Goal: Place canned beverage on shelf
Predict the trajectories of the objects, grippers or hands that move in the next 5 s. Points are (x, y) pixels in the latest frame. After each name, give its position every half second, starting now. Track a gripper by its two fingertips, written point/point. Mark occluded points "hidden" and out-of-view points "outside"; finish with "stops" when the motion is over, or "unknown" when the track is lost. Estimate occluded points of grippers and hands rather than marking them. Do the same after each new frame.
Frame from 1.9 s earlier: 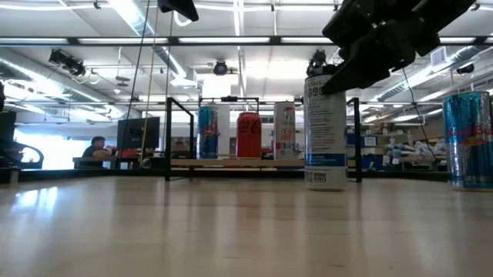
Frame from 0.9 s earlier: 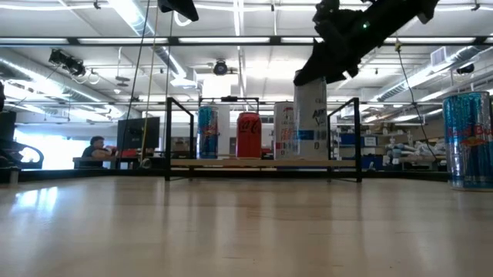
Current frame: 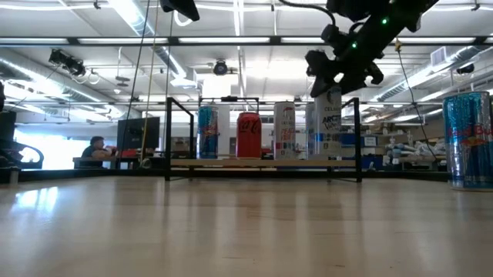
robot's left gripper: (197, 20)/outside (197, 20)/outside (198, 19)/outside (198, 19)/outside (199, 19)/outside (199, 19)/outside (199, 19)/outside (199, 19)/outside (198, 19)/outside (203, 16)/outside (220, 4)/outside
robot's right gripper: (313, 95)/(330, 97) (314, 99)/(331, 101) (311, 106)/(329, 107) (311, 102)/(330, 104) (308, 99)/(330, 101) (309, 72)/(328, 80) (331, 25)/(338, 52) outside/(360, 28) outside outside outside

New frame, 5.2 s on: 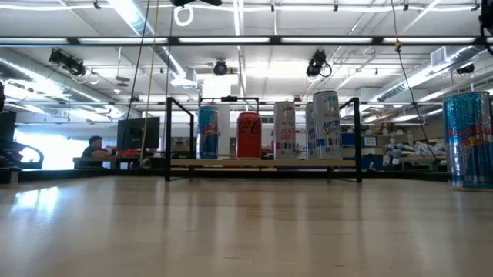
white Celsius can with red band: hidden hidden hidden hidden hidden hidden hidden hidden (417, 97) (383, 110) (342, 126)
robot's left gripper: (220, 4)/outside (224, 5)/outside (229, 13)/outside (230, 14)/outside (230, 14)/outside (230, 14)/outside (230, 14)/outside (231, 13)/outside (232, 12)/outside (233, 9)/outside (230, 16)/outside
robot's right gripper: outside outside outside outside outside outside outside outside (467, 41)/(430, 70) (334, 54)/(332, 73) (306, 72)/(312, 88)

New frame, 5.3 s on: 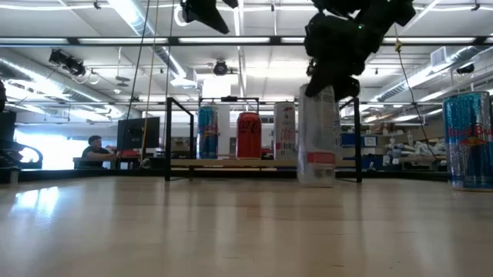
white Celsius can with red band: (317, 136) (318, 136) (319, 136) (317, 136) (316, 136) (316, 136) (316, 136) (312, 137) (307, 138) (318, 138) (332, 137)
robot's right gripper: (308, 96)/(314, 110) (310, 97)/(315, 112) (304, 84)/(310, 107) (309, 63)/(300, 87) (330, 75)/(309, 93) (329, 74)/(302, 89) (326, 86)/(303, 101) (312, 94)/(306, 104) (298, 98)/(309, 107) (304, 104)/(323, 113) (322, 88)/(341, 93)

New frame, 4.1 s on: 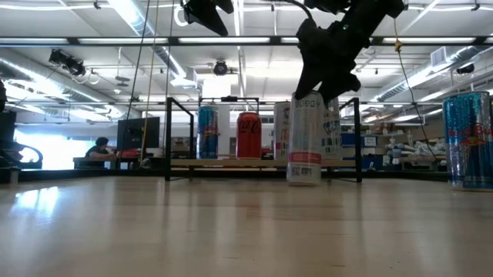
white Celsius can with red band: (306, 138) (321, 138) (335, 137) (335, 136) (326, 137) stops
robot's right gripper: (298, 99)/(311, 108) (306, 103)/(324, 111) (325, 90)/(344, 94) (315, 106)/(334, 108) (313, 102)/(333, 106) (306, 99)/(328, 106) (303, 94)/(321, 101) (319, 64)/(316, 80) (325, 71)/(310, 83) (330, 84)/(314, 96) (328, 85)/(313, 96)

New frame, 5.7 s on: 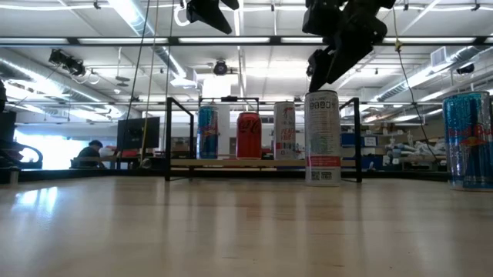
white Celsius can with red band: (323, 138) (324, 138) (324, 138) (325, 138) (316, 136) (314, 137) (312, 138) (306, 138) (302, 138) stops
robot's right gripper: (329, 81)/(312, 92) (331, 80)/(312, 92) (334, 93)/(314, 103) (332, 106)/(322, 113) (316, 105)/(322, 111) (318, 109)/(336, 116) (308, 103)/(329, 115) (294, 92)/(312, 106) (282, 65)/(289, 86) (311, 84)/(301, 94) (307, 76)/(295, 89)

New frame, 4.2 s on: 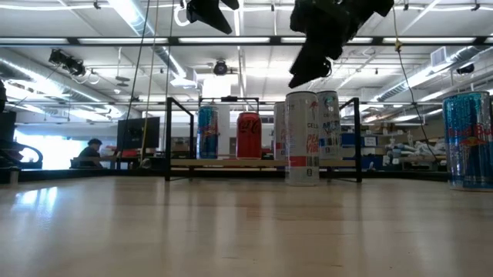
white Celsius can with red band: (302, 138) (302, 138) (302, 138) (302, 139) (301, 139) (301, 139) (301, 139) (288, 105) (294, 115) (293, 118) (292, 122)
robot's right gripper: (292, 72)/(291, 87) (311, 86)/(300, 95) (302, 75)/(290, 87) (312, 85)/(295, 97) (306, 91)/(290, 99) (305, 100)/(291, 107) (297, 103)/(295, 106) (285, 72)/(292, 76) (288, 85)/(298, 90) (285, 95)/(294, 98) (284, 98)/(294, 101)

